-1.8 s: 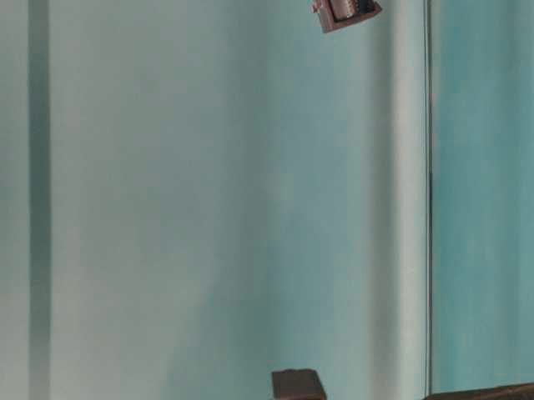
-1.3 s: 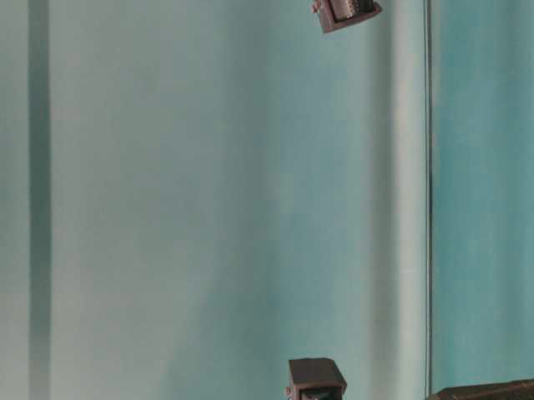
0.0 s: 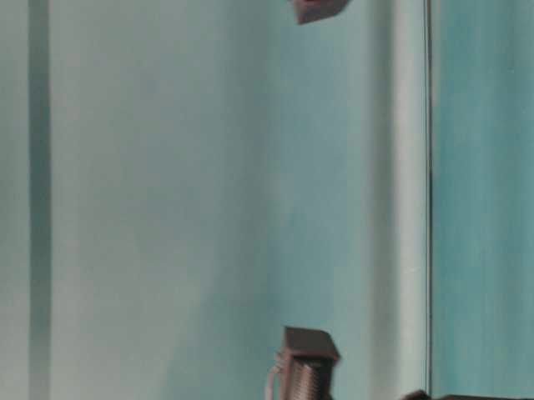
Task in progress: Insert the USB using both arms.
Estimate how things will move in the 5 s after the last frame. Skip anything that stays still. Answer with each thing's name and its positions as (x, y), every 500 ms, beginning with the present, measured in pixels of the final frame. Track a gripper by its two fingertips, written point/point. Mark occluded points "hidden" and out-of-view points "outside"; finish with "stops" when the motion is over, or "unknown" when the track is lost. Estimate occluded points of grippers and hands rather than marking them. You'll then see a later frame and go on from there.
black USB plug with thin cable: hidden hidden (285, 3) hidden (294, 33) (292, 44) (289, 61) (284, 80) (277, 102) (273, 115) (274, 114)
black USB socket with thick cable: hidden (468, 367) (345, 364) (289, 321) (284, 287) (283, 253) (281, 205) (280, 175) (280, 168) (281, 163) (282, 161)
left gripper: outside (475, 372)/(470, 365) (334, 357)/(354, 361) (272, 314)/(305, 316) (266, 280)/(302, 279) (265, 244)/(302, 245) (263, 198)/(299, 198) (262, 167)/(298, 168) (263, 160)/(298, 162) (263, 155)/(299, 157) (265, 153)/(301, 155)
right gripper: outside outside outside outside (284, 37)/(306, 27) (282, 48)/(305, 38) (278, 65)/(302, 55) (273, 85)/(298, 75) (267, 107)/(292, 98) (263, 120)/(288, 111) (264, 119)/(289, 111)

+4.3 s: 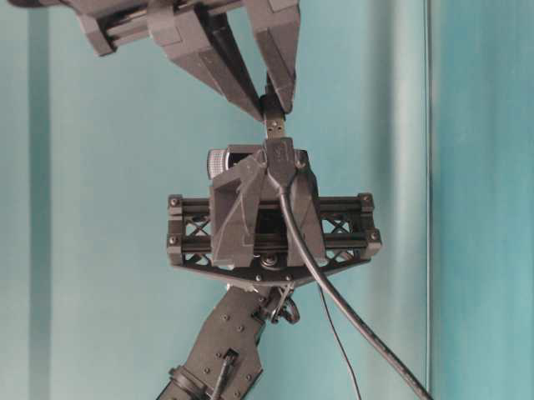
black USB plug with thin cable: (273, 116) (274, 115) (275, 114) (274, 111) (272, 108) (272, 104) (275, 100) (278, 95) (306, 110) (341, 129) (442, 122)
black USB socket with thick cable: (280, 164) (282, 162) (283, 160) (281, 154) (278, 148) (276, 141) (278, 136) (281, 130) (310, 145) (347, 164) (454, 164)
left gripper: (263, 156)/(299, 158) (264, 154)/(300, 156) (266, 152)/(302, 154) (264, 145)/(299, 147) (260, 137)/(296, 138) (258, 129)/(293, 130) (261, 122)/(296, 124) (263, 116)/(298, 117) (294, 130)/(327, 132) (333, 149)/(363, 153) (454, 152)/(464, 153)
right gripper: (263, 120)/(288, 112) (264, 120)/(289, 111) (264, 119)/(289, 110) (263, 118)/(289, 109) (261, 116)/(287, 108) (260, 113)/(287, 106) (263, 110)/(290, 104) (266, 106)/(293, 101) (232, 72)/(268, 73) (188, 31)/(236, 38) outside

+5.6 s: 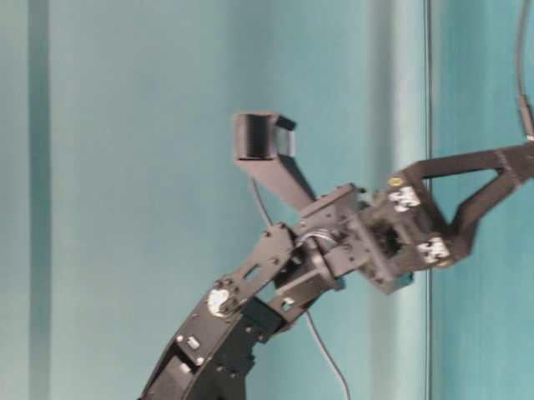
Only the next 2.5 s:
left gripper: (532, 153)/(532, 152) (532, 159)/(532, 157) (458, 186)/(460, 186) (364, 221)/(367, 223) (225, 312)/(230, 314) outside

